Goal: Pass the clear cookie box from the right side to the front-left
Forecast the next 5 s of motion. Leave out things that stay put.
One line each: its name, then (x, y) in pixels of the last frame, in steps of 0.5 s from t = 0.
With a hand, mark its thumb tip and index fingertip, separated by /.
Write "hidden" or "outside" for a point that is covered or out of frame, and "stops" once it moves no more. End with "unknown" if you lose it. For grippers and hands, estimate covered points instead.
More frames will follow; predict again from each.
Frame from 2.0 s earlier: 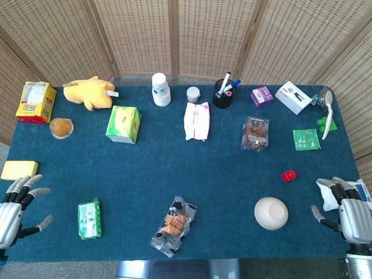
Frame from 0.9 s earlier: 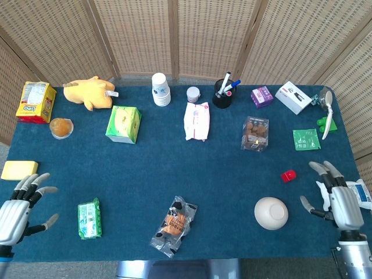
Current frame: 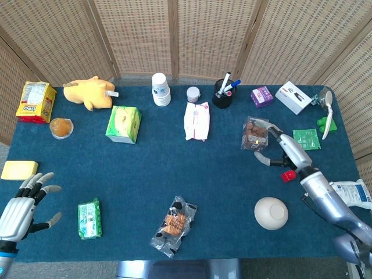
clear cookie box: (255, 134) (255, 134) (255, 134) (255, 134) (248, 144) (232, 166) (229, 171) (229, 171) (223, 174) (208, 179) (205, 180)
left robot hand: (60, 213)/(61, 188) (60, 213)/(61, 189) (61, 215)/(62, 190) (62, 216)/(62, 191) (63, 215)/(64, 190) (61, 216)/(61, 191) (63, 216)/(62, 192) (68, 215)/(69, 190) (67, 215)/(68, 190) (62, 215)/(62, 191) (65, 215)/(65, 190)
right robot hand: (255, 152)/(255, 121) (250, 139)/(254, 114) (254, 132)/(258, 111) (254, 129)/(258, 112) (242, 138)/(246, 120) (223, 161)/(223, 135) (235, 162)/(237, 132) (248, 178)/(248, 147) (231, 185)/(228, 154) (210, 186)/(203, 154) (228, 182)/(214, 147)

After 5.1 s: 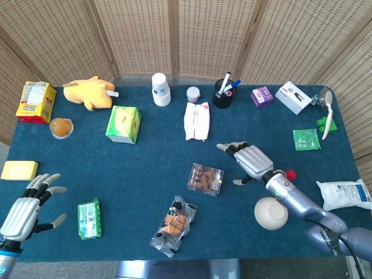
clear cookie box: (205, 180) (205, 180) (201, 178) (190, 174) (176, 170) (170, 168) stops
left robot hand: (66, 214)/(66, 190) (65, 215)/(66, 190) (60, 215)/(61, 190) (54, 215)/(54, 191) (48, 216)/(47, 191) (49, 215)/(48, 190) (62, 207)/(66, 182) (86, 195)/(95, 171) (113, 184)/(126, 160) (142, 180)/(159, 156) (165, 178)/(186, 154)
right robot hand: (234, 181)/(217, 145) (232, 184)/(212, 152) (219, 185)/(198, 153) (205, 181)/(184, 149) (189, 178)/(168, 146) (190, 173)/(172, 140) (226, 168)/(217, 129) (263, 175)/(262, 133) (290, 189)/(296, 147) (309, 196)/(321, 155) (321, 200)/(338, 158)

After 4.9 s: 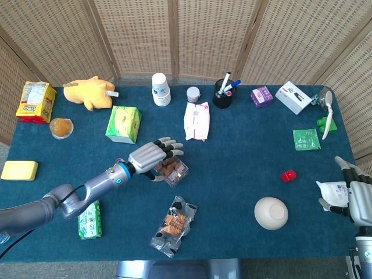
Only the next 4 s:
clear cookie box: (170, 168) (171, 168) (162, 169) (146, 184) (135, 200) (131, 215) stops
left robot hand: (164, 178)/(184, 153) (170, 180)/(194, 158) (160, 183)/(178, 166) (143, 197)/(162, 179) (130, 213)/(152, 195) (124, 228)/(148, 209) (120, 212)/(145, 188) (90, 187)/(94, 161) (27, 209)/(18, 184)
right robot hand: (320, 199)/(335, 158) (327, 201)/(348, 159) (324, 201)/(345, 158) (322, 202)/(343, 158) (321, 204)/(342, 160) (320, 205)/(341, 160) (319, 198)/(340, 153) (311, 188)/(325, 146) (311, 189)/(323, 151)

